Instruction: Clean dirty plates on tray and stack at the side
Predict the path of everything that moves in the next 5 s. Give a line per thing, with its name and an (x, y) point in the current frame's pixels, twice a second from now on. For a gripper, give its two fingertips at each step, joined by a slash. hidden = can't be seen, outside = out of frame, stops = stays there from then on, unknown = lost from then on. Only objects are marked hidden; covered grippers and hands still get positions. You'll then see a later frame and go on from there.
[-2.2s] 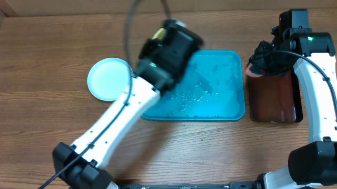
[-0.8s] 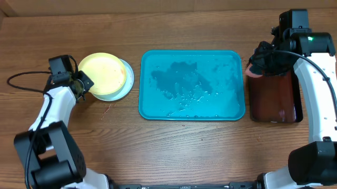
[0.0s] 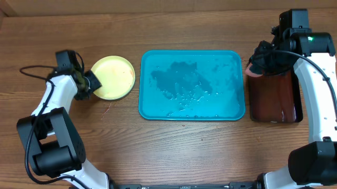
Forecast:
pink and green sponge: (255, 69) (262, 72) (272, 77) (268, 87) stops
robot's left gripper: (89, 91)/(98, 85) (87, 62)/(100, 58) (125, 58)/(140, 60) (137, 58)/(155, 62) (133, 57)/(159, 63) stops
robot's right gripper: (256, 64)/(256, 64) (259, 66)/(259, 66) (274, 73)/(274, 73) (267, 84)/(270, 85) (258, 76)/(282, 81) (272, 52)/(303, 59) (274, 57)/(304, 68) (258, 42)/(295, 32) (248, 77)/(282, 66) (239, 105)/(268, 97) (241, 107)/(270, 102)

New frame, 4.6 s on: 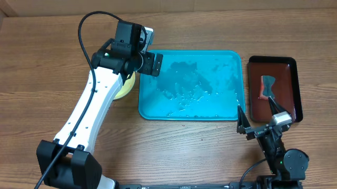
robot's left gripper: (133, 57)/(159, 63) (133, 57)/(159, 63) (133, 57)/(159, 63) (133, 57)/(158, 62) (116, 43)/(146, 49) (89, 83)/(120, 84) (94, 104)/(123, 106) (97, 110)/(126, 112) stops

